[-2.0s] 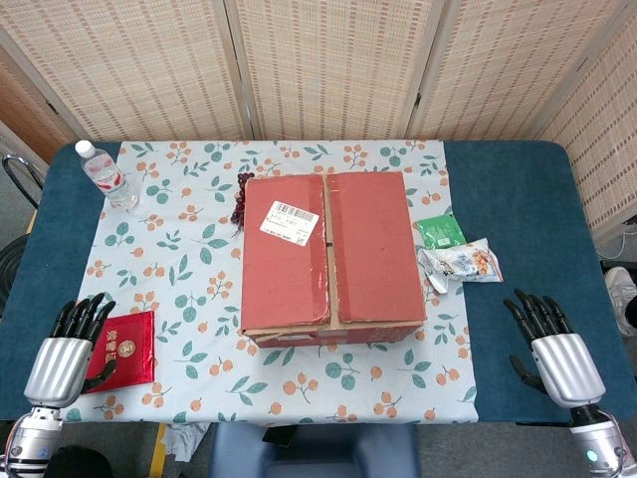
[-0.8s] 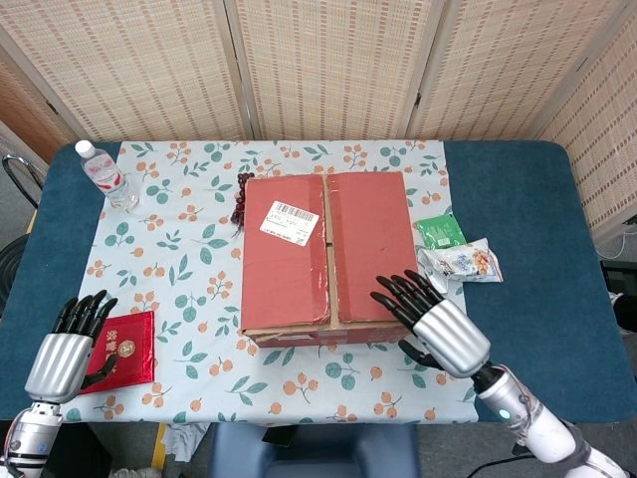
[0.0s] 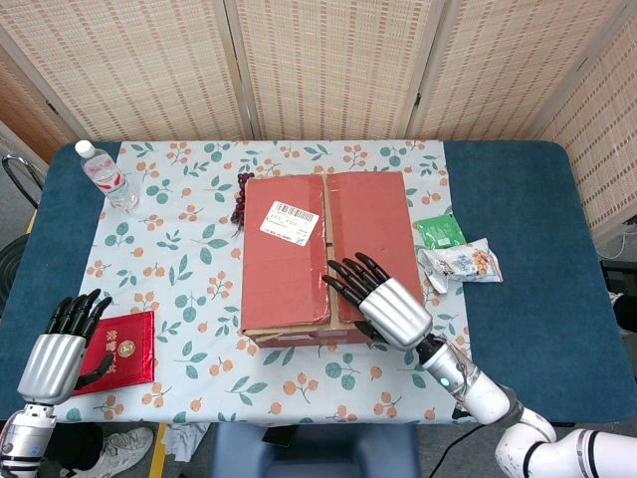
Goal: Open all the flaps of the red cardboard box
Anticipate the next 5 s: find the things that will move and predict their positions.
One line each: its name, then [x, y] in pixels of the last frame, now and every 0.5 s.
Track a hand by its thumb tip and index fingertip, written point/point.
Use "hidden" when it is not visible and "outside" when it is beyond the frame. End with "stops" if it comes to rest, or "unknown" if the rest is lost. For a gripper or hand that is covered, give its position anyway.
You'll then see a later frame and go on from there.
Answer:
red cardboard box: [330, 258] [331, 256] [334, 256] [343, 258] stops
left hand: [110, 355]/[110, 298] [109, 355]/[109, 298] [119, 358]/[120, 302] [145, 367]/[151, 311] [181, 362]/[190, 305] [223, 348]/[231, 292] [261, 343]/[268, 289] [291, 340]/[299, 287] [313, 336]/[321, 283] [322, 328]/[330, 277] [324, 322]/[335, 268]
right hand: [355, 323]/[322, 277] [370, 315]/[340, 261] [417, 313]/[401, 260] [489, 346]/[482, 293] [527, 354]/[528, 299] [538, 352]/[546, 296] [544, 354]/[553, 297] [559, 355]/[574, 296] [568, 355]/[586, 296] [573, 356]/[592, 297] [573, 357]/[592, 298]

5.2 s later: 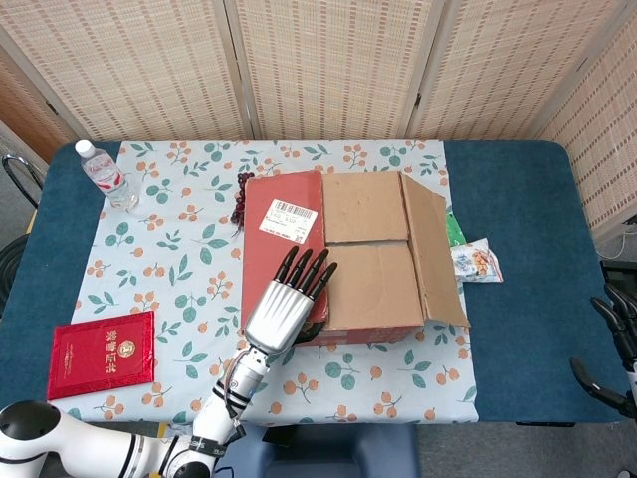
red cardboard box: [346, 259] [345, 257] [334, 257] [323, 258] [329, 259] [329, 259] [329, 259] [329, 259] [329, 259] [329, 250] [328, 238]
left hand: [323, 321]/[336, 264] [304, 313]/[314, 249] [226, 279]/[219, 223] [170, 285]/[155, 230] [141, 310]/[126, 257] [112, 317]/[93, 266] [96, 317]/[76, 267] [90, 316]/[68, 266] [84, 315]/[60, 265] [67, 308]/[40, 260] [53, 303]/[23, 255]
right hand: [572, 357]/[591, 298] [568, 358]/[586, 299] [560, 359]/[575, 299] [532, 349]/[536, 290] [473, 314]/[460, 257] [412, 270]/[391, 217] [383, 249]/[360, 205] [369, 242]/[345, 197] [361, 224]/[343, 167] [364, 177]/[351, 118] [364, 141]/[356, 82]

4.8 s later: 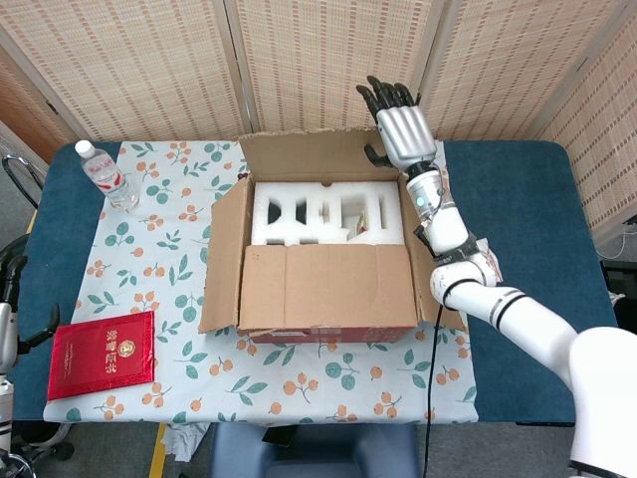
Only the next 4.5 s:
red cardboard box: [328, 243] [328, 231] [329, 258] [329, 258] [329, 258] [329, 258] [330, 260] [330, 262] [329, 266] [328, 272]
left hand: [56, 304]/[26, 257] [49, 302]/[20, 253] [55, 304]/[25, 257] [63, 304]/[36, 257] [66, 302]/[39, 256] [67, 302]/[40, 255] [74, 302]/[48, 255] [84, 304]/[62, 256] [94, 307]/[74, 259] [98, 310]/[79, 261]
right hand: [366, 145]/[357, 87] [361, 133]/[354, 75] [353, 173]/[343, 116] [375, 219]/[368, 165] [374, 242]/[366, 190] [371, 255]/[356, 204] [377, 269]/[354, 212] [391, 313]/[359, 243] [411, 370]/[374, 290] [423, 393]/[387, 312]

